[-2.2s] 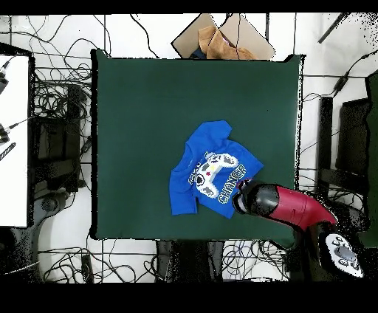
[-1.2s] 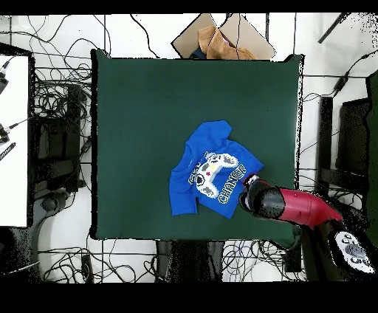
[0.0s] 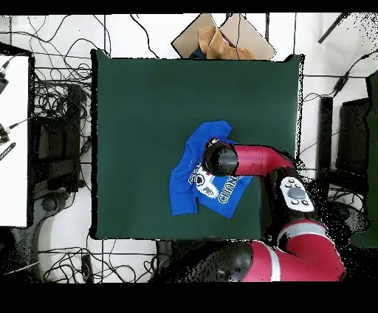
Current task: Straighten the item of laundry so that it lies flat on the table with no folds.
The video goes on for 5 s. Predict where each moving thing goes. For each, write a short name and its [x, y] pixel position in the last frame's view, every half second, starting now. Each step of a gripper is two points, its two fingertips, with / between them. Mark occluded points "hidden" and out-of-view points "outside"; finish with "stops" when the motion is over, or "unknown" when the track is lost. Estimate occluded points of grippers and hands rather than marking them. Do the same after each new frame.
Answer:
gripper: [215, 146]/[223, 153] [209, 148]/[217, 154] [209, 148]/[217, 154] [210, 151]/[218, 157] [226, 151]/[234, 159] [222, 138]/[230, 146] [201, 131]/[209, 139] [191, 133]/[199, 139] [189, 141]/[197, 148] stops

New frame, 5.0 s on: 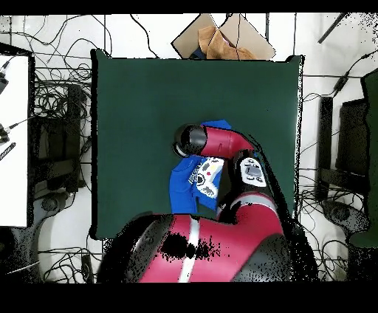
blue printed T-shirt: [213, 169] [211, 169] [204, 169] [188, 168] [177, 167] [173, 166] [176, 166] [181, 164] [185, 164] stops
gripper: [189, 140]/[196, 147] [187, 140]/[192, 147] [169, 141]/[174, 149] [147, 147]/[153, 155] [131, 151]/[138, 158] [128, 155]/[134, 160] [149, 153]/[149, 153] [167, 145]/[167, 145] [173, 139]/[173, 139] [177, 137]/[177, 137] [173, 142]/[173, 142]

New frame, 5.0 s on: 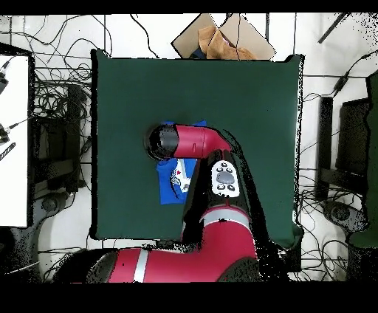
gripper: [173, 142]/[173, 142] [172, 144]/[172, 144] [172, 144]/[172, 144] [172, 144]/[172, 144] [172, 144]/[172, 144] [172, 144]/[172, 144] [171, 145]/[171, 145] [166, 148]/[166, 148] [163, 154]/[163, 154] [161, 154]/[161, 154] [155, 155]/[155, 155]

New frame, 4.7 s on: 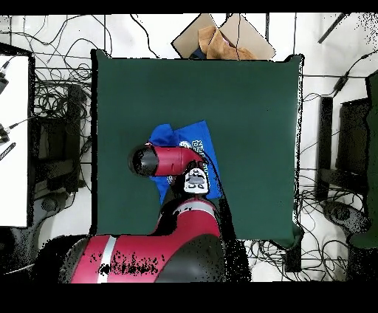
blue printed T-shirt: [182, 165] [179, 165] [175, 165] [174, 165] [169, 165] [164, 164] [161, 163] stops
gripper: [159, 154]/[159, 154] [150, 156]/[150, 156] [140, 158]/[140, 158] [138, 157]/[138, 157] [131, 158]/[131, 158] [120, 158]/[120, 158] [115, 154]/[122, 160] [116, 154]/[123, 161] [120, 154]/[127, 162] [116, 152]/[123, 160] [114, 147]/[122, 156]

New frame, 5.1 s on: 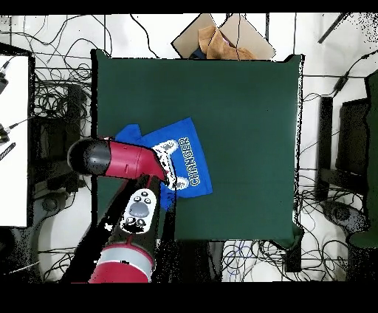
gripper: [121, 149]/[129, 157] [150, 157]/[156, 164] [183, 154]/[189, 162] [221, 156]/[226, 166] [234, 162]/[239, 172] [221, 163]/[227, 172] [211, 166]/[217, 174] [207, 163]/[213, 171] [202, 162]/[209, 169] [194, 165]/[201, 173] [182, 173]/[189, 180]

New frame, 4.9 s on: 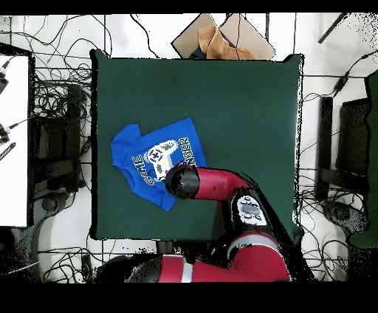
blue printed T-shirt: [161, 163] [161, 163] [161, 165] [162, 165] [168, 165] [186, 165] [201, 166] stops
gripper: [185, 172]/[192, 179] [177, 181]/[184, 187] [181, 188]/[189, 193] [183, 187]/[191, 192] [194, 183]/[202, 188] [217, 176]/[225, 182] [236, 180]/[244, 186] [237, 180]/[244, 187] [231, 179]/[238, 185] [224, 174]/[231, 181] [220, 172]/[227, 180]

